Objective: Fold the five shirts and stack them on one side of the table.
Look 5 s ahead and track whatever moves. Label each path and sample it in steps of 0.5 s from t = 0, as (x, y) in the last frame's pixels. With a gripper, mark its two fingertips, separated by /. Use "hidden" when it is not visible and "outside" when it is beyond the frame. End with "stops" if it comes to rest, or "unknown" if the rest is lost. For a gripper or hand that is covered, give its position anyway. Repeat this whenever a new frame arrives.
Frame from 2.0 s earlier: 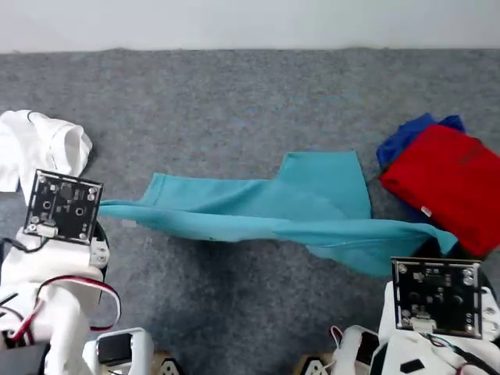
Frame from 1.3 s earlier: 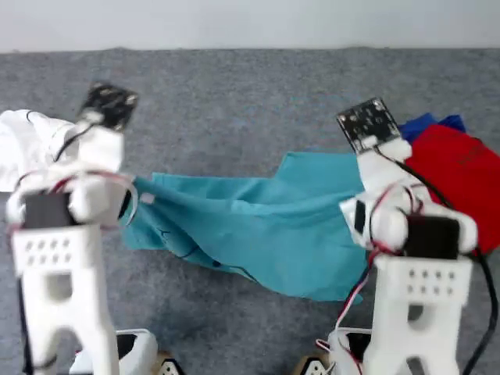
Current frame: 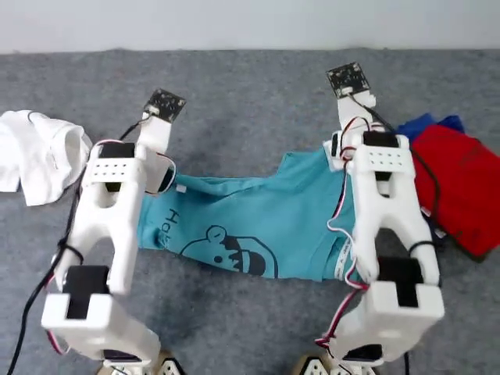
teal printed T-shirt: (262, 220) (262, 220) (262, 220) (262, 220) (262, 220) (262, 221) (267, 222) stops
left gripper: (166, 178)/(162, 179) (173, 186)/(155, 184) (127, 162)/(108, 160) (121, 163)/(103, 163) (127, 163)/(108, 161) (129, 173)/(111, 170) (129, 173)/(111, 170) (145, 198)/(127, 193) (166, 221)/(145, 213) (161, 224)/(147, 218) (157, 227)/(149, 224)
right gripper: (337, 162)/(343, 162) (336, 163)/(351, 162) (348, 219)/(363, 218) (332, 272)/(350, 272) (331, 275)/(348, 275) (334, 277)/(339, 277) (367, 272)/(373, 273) (379, 270)/(384, 272) (388, 262)/(401, 266) (392, 261)/(405, 265) (395, 260)/(409, 265)

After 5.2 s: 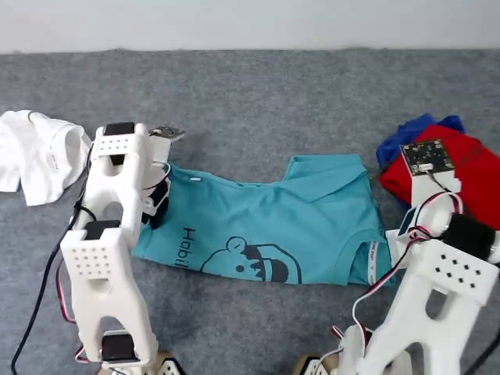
teal printed T-shirt: (270, 223) (249, 225) (241, 225) stops
left gripper: (155, 228)/(149, 226) (130, 235)/(124, 234) (123, 228)/(114, 227) (128, 212)/(115, 210) (139, 198)/(122, 196) (176, 197)/(157, 191) (209, 205)/(191, 196) (216, 207)/(198, 197) stops
right gripper: (397, 259)/(410, 265) (397, 259)/(410, 265) (391, 252)/(404, 257) (380, 240)/(394, 243) (364, 221)/(378, 222) (323, 175)/(339, 173) (309, 166)/(326, 163) (309, 173)/(325, 170) (310, 178)/(325, 175) (317, 174)/(331, 171) (317, 176)/(329, 174)

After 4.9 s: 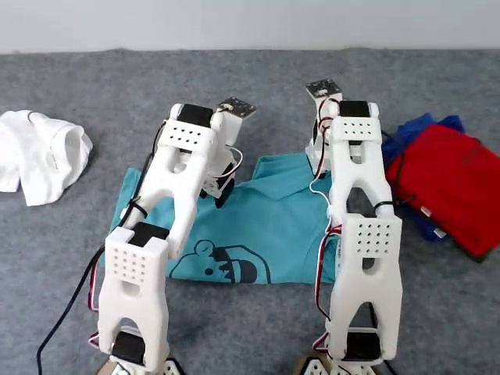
left gripper: (219, 208)/(202, 198) (219, 208)/(202, 198) (219, 208)/(202, 198) (219, 208)/(202, 198) (219, 208)/(202, 198) (219, 208)/(202, 198) (218, 209)/(201, 199) (218, 210)/(200, 200) (210, 208)/(193, 198) (193, 199)/(174, 191) (192, 201)/(173, 193)
right gripper: (316, 177)/(329, 175) (319, 170)/(328, 169) (322, 169)/(327, 168) (311, 187)/(316, 187) (313, 191)/(319, 190) (309, 182)/(314, 181) (312, 194)/(319, 193) (315, 206)/(324, 205) (320, 198)/(331, 197) (327, 160)/(341, 160) (312, 159)/(325, 159)

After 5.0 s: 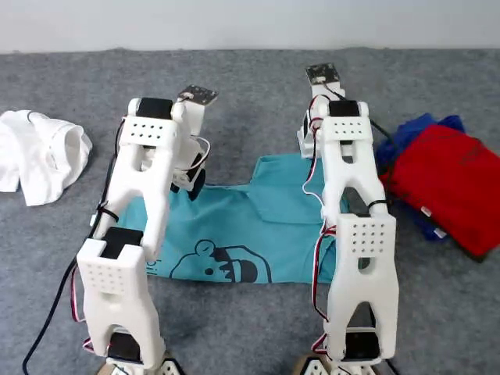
teal printed T-shirt: (241, 225) (241, 225) (241, 224) (239, 226) (233, 230) stops
left gripper: (192, 201)/(173, 193) (192, 205)/(173, 197) (192, 205)/(173, 197) (192, 205)/(173, 198) (192, 205)/(173, 198) (192, 205)/(173, 198) (192, 207)/(173, 199) (191, 211)/(173, 203) (183, 212)/(164, 206) (156, 223)/(134, 218) (130, 234)/(104, 231)
right gripper: (312, 159)/(325, 159) (315, 156)/(322, 155) (316, 153)/(322, 152) (311, 176)/(317, 175) (314, 212)/(319, 211) (307, 212)/(316, 211) (295, 202)/(309, 199) (283, 221)/(297, 216) (291, 221)/(305, 217) (318, 211)/(332, 209) (345, 202)/(359, 202)

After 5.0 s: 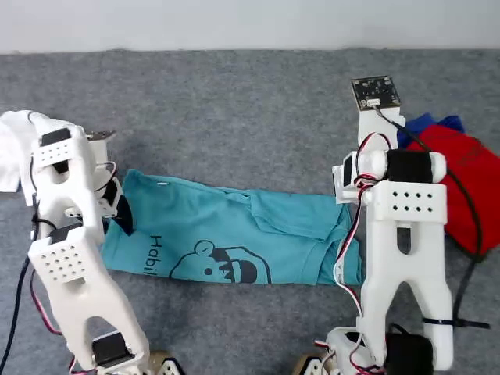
teal printed T-shirt: (231, 232) (233, 232) (250, 233) (268, 234) (279, 233) (288, 233) (293, 232) (297, 234) stops
left gripper: (130, 234)/(104, 231) (134, 230)/(128, 229) (177, 222)/(172, 220) (227, 222)/(223, 219) (277, 229)/(273, 226) (315, 233)/(312, 229) (334, 236)/(331, 232) (348, 250)/(345, 246) (350, 254)/(343, 244) (317, 229)/(306, 217) (266, 192)/(251, 183)
right gripper: (345, 202)/(359, 202) (350, 202)/(364, 202) (372, 205)/(386, 207) (400, 213)/(414, 217) (426, 225)/(438, 231) (447, 236)/(458, 244) (456, 242)/(467, 250) (457, 243)/(469, 251) (457, 243)/(469, 251) (416, 240)/(428, 245) (347, 236)/(361, 234)

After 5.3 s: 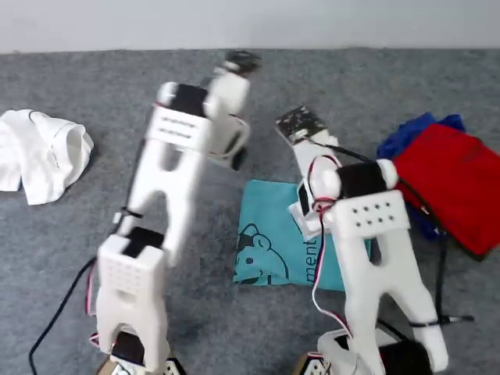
teal printed T-shirt: (300, 235) (300, 235) (300, 235) (300, 235) (300, 235) (299, 234) (293, 229) (287, 224) (327, 205) (399, 178) (456, 156)
left gripper: (236, 170)/(219, 163) (211, 169)/(193, 161) (209, 169)/(191, 161) (209, 169)/(191, 161) (209, 169)/(191, 161) (209, 170)/(191, 162) (209, 175)/(188, 166) (209, 180)/(185, 170) (208, 184)/(183, 173) (208, 187)/(183, 176) (208, 189)/(182, 177)
right gripper: (306, 233)/(320, 228) (314, 234)/(330, 229) (330, 216)/(349, 213) (339, 206)/(359, 204) (342, 238)/(362, 237) (330, 241)/(348, 238) (323, 236)/(336, 234) (317, 231)/(324, 230) (356, 218)/(361, 218) (425, 198)/(429, 201) (480, 182)/(484, 187)

